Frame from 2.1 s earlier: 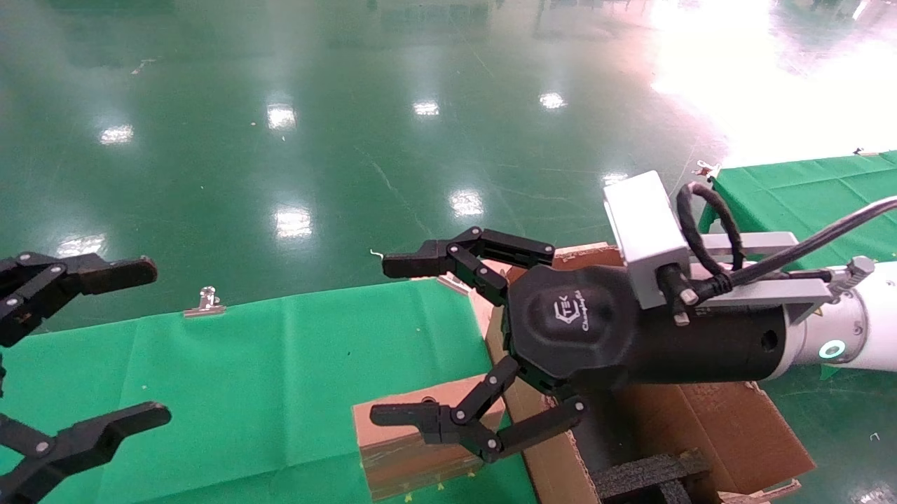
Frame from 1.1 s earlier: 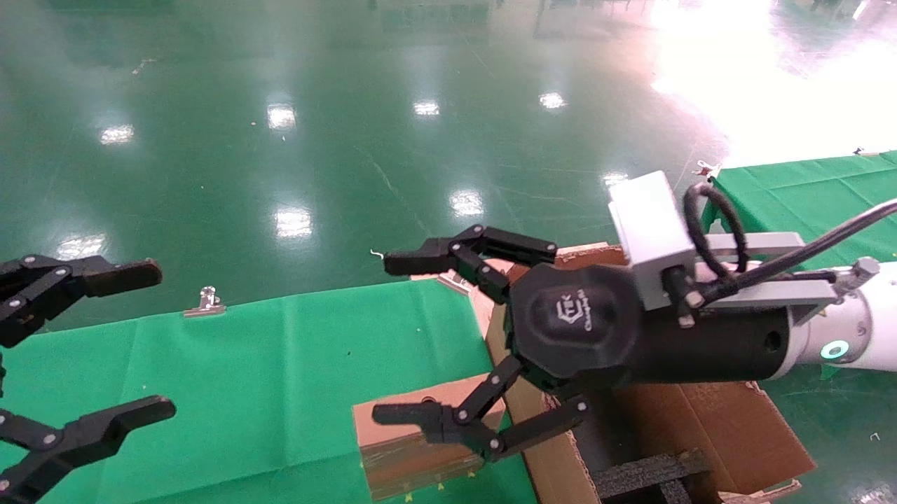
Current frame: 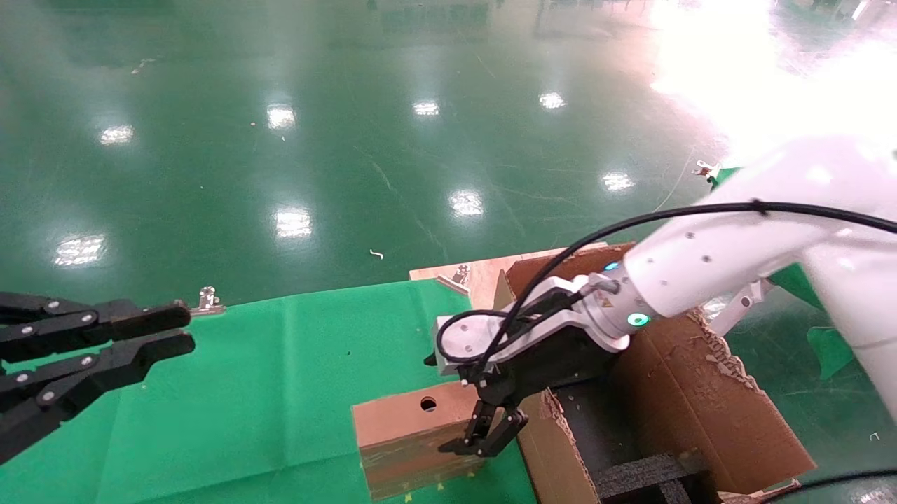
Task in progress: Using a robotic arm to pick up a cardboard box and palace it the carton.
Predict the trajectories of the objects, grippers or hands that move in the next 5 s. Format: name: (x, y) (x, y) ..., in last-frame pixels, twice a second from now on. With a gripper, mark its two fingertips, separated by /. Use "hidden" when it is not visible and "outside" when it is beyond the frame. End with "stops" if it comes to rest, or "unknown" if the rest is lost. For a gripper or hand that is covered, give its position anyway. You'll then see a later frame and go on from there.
small brown cardboard box: (428, 435) (428, 435) (428, 435) (427, 434) (425, 431) (428, 223) (533, 272) (638, 321) (684, 347) (691, 357) (705, 402)
robot's left gripper: (83, 362)/(79, 331) (83, 350)/(82, 341) (83, 361)/(79, 332) (74, 390)/(66, 310) (56, 420)/(45, 295) (50, 428)/(39, 292) stops
robot's right gripper: (448, 443)/(433, 375) (472, 441)/(450, 379) (472, 440)/(451, 383) (466, 433)/(451, 392) (456, 391)/(450, 370) (469, 235)/(469, 215) (584, 200)/(587, 180) (693, 293)/(697, 275) (707, 330)/(712, 313) (710, 338)/(721, 328) (717, 379)/(730, 372)

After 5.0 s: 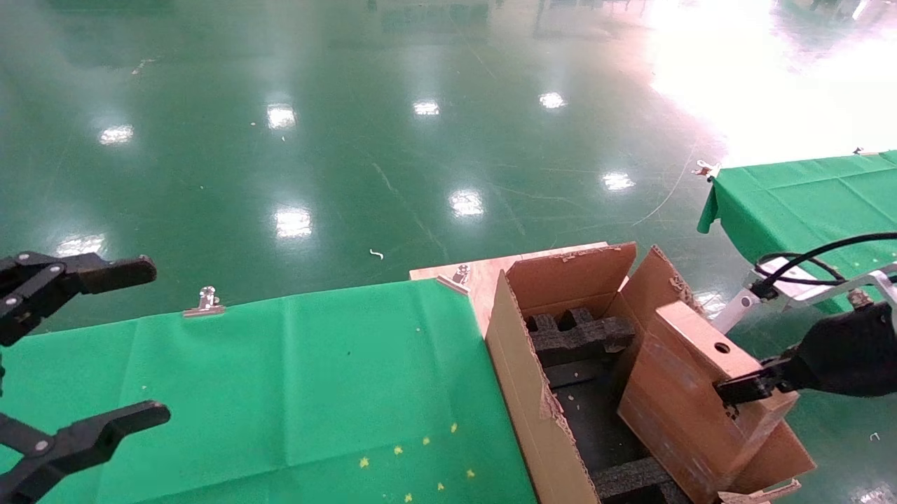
small brown cardboard box: (705, 402) (696, 393) (702, 361) (689, 366) (676, 371) (664, 381) (664, 392) (663, 399) (663, 399) (638, 405) (638, 405)
robot's right gripper: (717, 379)/(730, 372) (719, 370)/(734, 365) (719, 345)/(735, 341) (709, 347)/(723, 343) (688, 360)/(700, 356) (672, 379)/(683, 376) (669, 403)/(680, 400) (667, 409)/(678, 406) (665, 402)/(684, 396) (640, 348)/(676, 337) (546, 258)/(589, 241)

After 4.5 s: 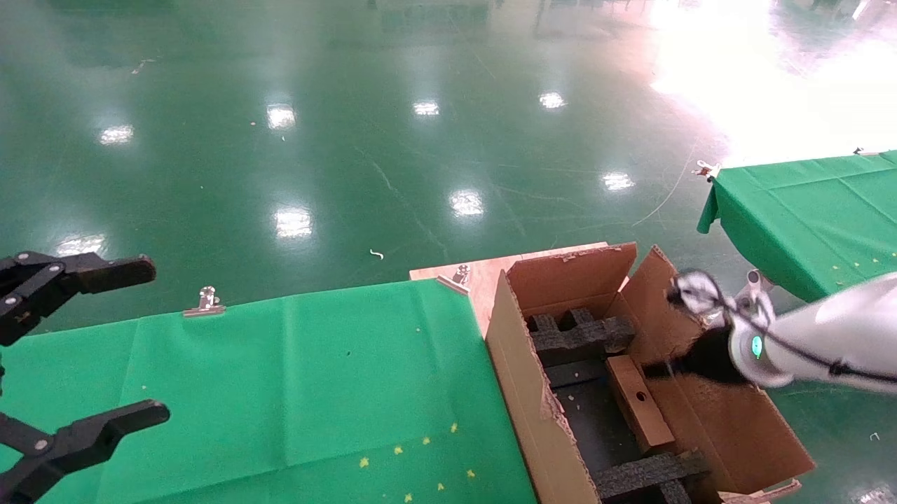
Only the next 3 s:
robot's right gripper: (640, 348)/(676, 337) (546, 258)/(589, 241) (508, 254)/(551, 235) (462, 297)/(500, 267) (414, 341)/(443, 293) (379, 377)/(397, 301) (374, 404)/(380, 289)

